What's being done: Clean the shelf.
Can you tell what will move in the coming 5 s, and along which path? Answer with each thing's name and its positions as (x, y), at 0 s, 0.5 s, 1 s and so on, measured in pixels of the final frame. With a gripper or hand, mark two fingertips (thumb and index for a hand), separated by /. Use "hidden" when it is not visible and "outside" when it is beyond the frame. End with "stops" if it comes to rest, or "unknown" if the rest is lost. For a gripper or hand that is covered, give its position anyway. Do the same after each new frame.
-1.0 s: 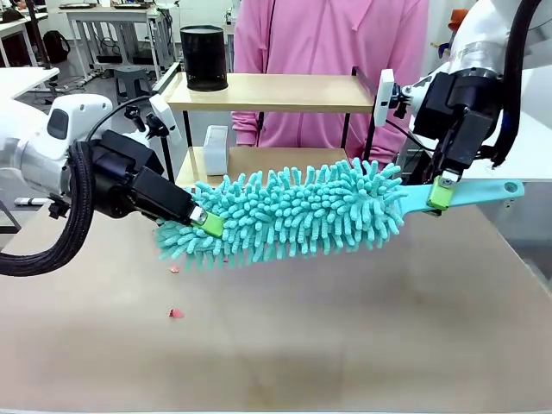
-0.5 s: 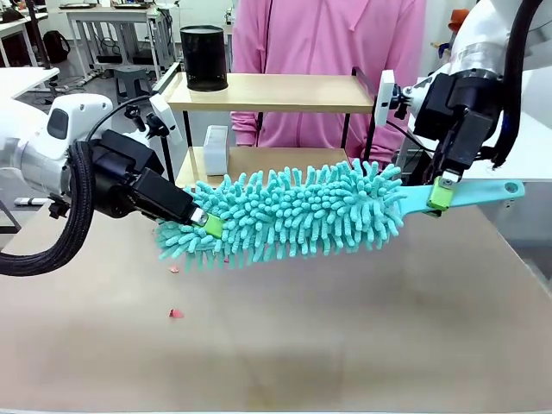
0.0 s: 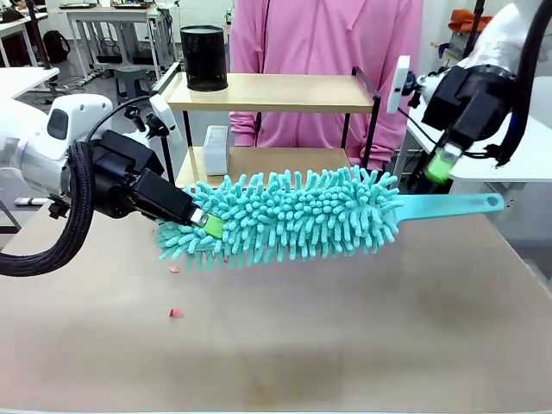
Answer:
turquoise microfiber duster: (321, 216) (310, 215) (263, 175) hidden hidden (44, 115) (53, 129) (54, 129) (57, 124) (85, 98) (201, 51)
human hand on the left: outside outside outside outside outside outside (108, 98)/(121, 136) (112, 104)/(117, 116) (117, 103)/(121, 114) (143, 99)/(147, 110) (208, 106)/(220, 118)
robot's left gripper: (229, 232)/(230, 236) (223, 229)/(224, 233) (183, 197)/(185, 201) (16, 57)/(27, 66) outside (25, 138)/(28, 146) (21, 139)/(23, 147) (18, 132)/(24, 152) (12, 121)/(24, 156) outside/(13, 146) (114, 125)/(128, 174)
robot's right gripper: (417, 199)/(439, 164) (421, 168)/(443, 127) (450, 186)/(471, 147) (439, 178)/(460, 139) stops

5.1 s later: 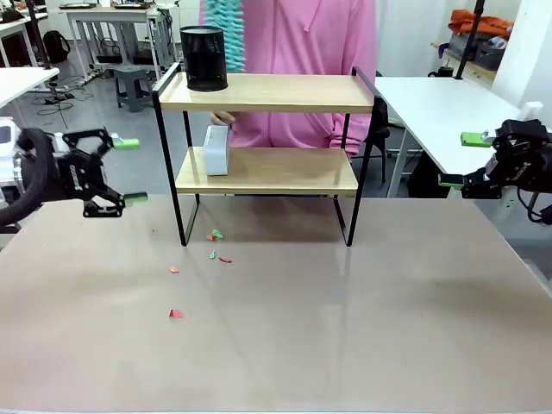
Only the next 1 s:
turquoise microfiber duster: (224, 41) (235, 45) (234, 45)
human hand on the left: (221, 107)/(235, 120) (241, 107)/(254, 128) (242, 107)/(255, 126)

